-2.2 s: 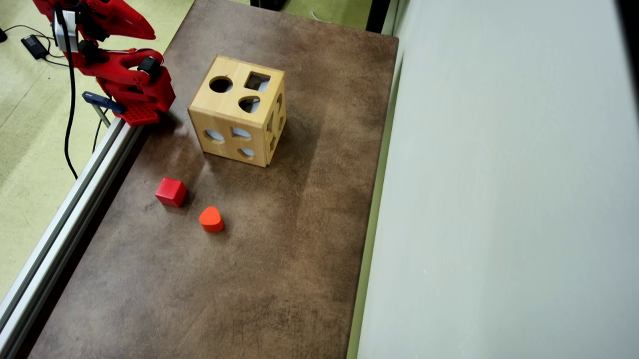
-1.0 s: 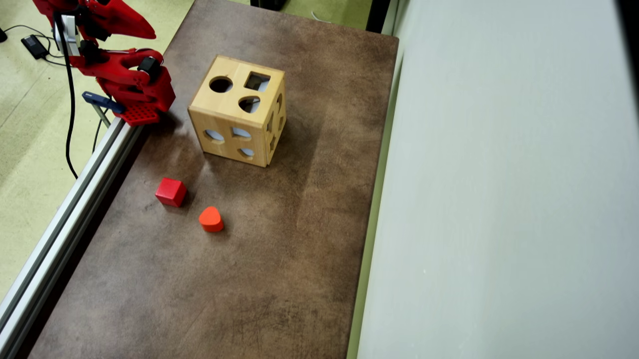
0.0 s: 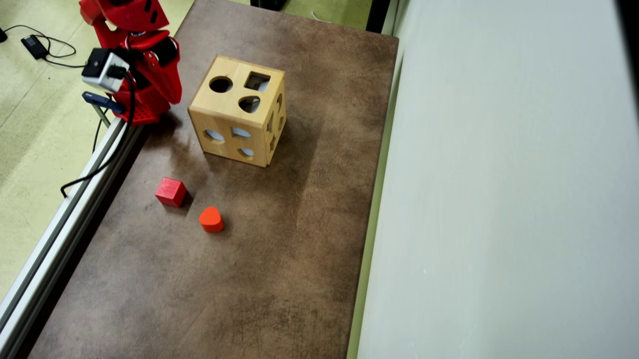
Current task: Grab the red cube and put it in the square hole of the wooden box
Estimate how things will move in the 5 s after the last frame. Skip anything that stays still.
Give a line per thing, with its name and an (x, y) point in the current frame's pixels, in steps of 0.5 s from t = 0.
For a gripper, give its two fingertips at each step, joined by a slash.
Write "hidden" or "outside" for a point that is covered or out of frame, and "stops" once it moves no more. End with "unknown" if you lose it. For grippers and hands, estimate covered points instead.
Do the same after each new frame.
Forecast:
red cube: (171, 192) (171, 192) (171, 192) (171, 192) (171, 192) (171, 192) (171, 192) (171, 192) (171, 192) (170, 192) (164, 177)
gripper: (180, 106)/(179, 106) (164, 154)/(163, 154) (172, 179)/(172, 179) (168, 173)/(168, 172) (166, 173)/(151, 169) (160, 187)/(135, 180) (163, 185)/(139, 176) (165, 185)/(140, 176) (166, 192)/(142, 184) (167, 191)/(155, 187) (162, 181)/(150, 177)

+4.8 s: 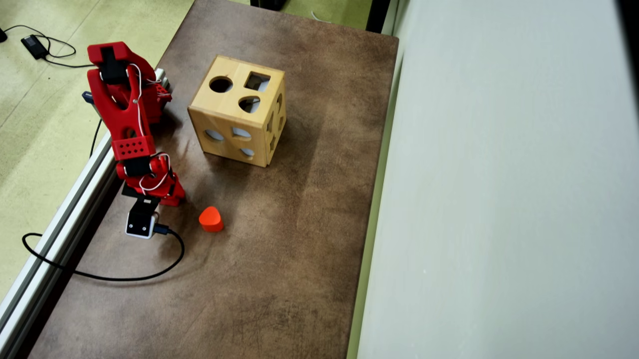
red cube: (170, 192) (156, 155) (150, 127) (195, 93) (227, 91) (247, 91) (255, 80) (256, 79) (256, 81) hidden hidden
gripper: (167, 190)/(155, 186) (153, 154)/(140, 148) (148, 127)/(136, 121) (193, 100)/(180, 97) (223, 92)/(210, 88) (241, 94)/(229, 89) (248, 82)/(235, 78) (249, 80)/(237, 74) (249, 79)/(236, 74) (249, 76)/(224, 66) (212, 24)/(194, 30)

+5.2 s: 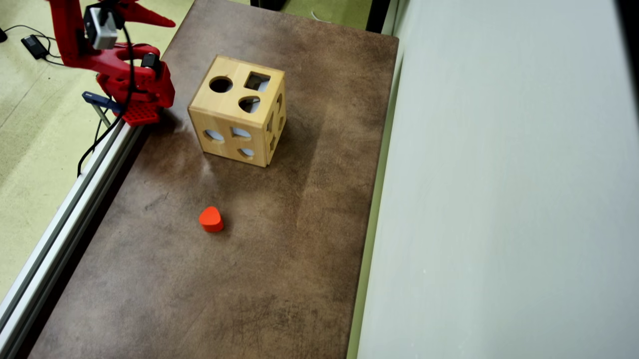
gripper: (181, 26)/(170, 38) (162, 27)/(160, 46) (157, 37)/(157, 51) (156, 36)/(156, 37) stops

